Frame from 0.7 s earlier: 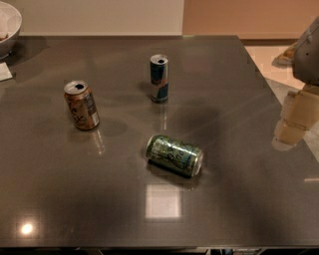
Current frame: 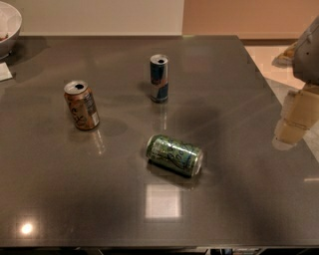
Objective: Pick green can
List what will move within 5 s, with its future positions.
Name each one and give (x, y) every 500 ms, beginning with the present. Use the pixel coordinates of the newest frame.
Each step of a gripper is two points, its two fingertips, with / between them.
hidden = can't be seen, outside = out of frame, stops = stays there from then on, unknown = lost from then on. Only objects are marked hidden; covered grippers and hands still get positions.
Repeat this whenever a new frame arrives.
green soda can: (174, 156) (174, 156) (174, 156) (174, 156) (174, 156) (174, 156) (174, 156) (174, 156) (176, 156) (179, 154) (186, 141)
robot gripper: (282, 146)/(276, 63) (261, 140)/(254, 62) (237, 143)/(230, 68) (211, 150)/(206, 77) (188, 161)/(187, 89) (173, 173)/(175, 102) (168, 182)/(171, 113) (163, 187)/(167, 125) (164, 178)/(167, 138) (167, 169)/(170, 143) (174, 156)/(178, 130)

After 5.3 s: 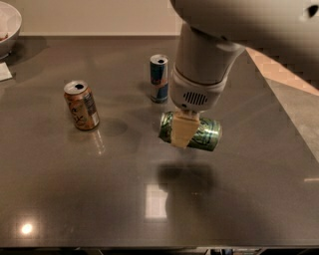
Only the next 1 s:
green soda can: (190, 131) (196, 116) (202, 102)
robot gripper: (179, 146)/(183, 121) (185, 131)/(189, 105) (191, 118)/(195, 91)

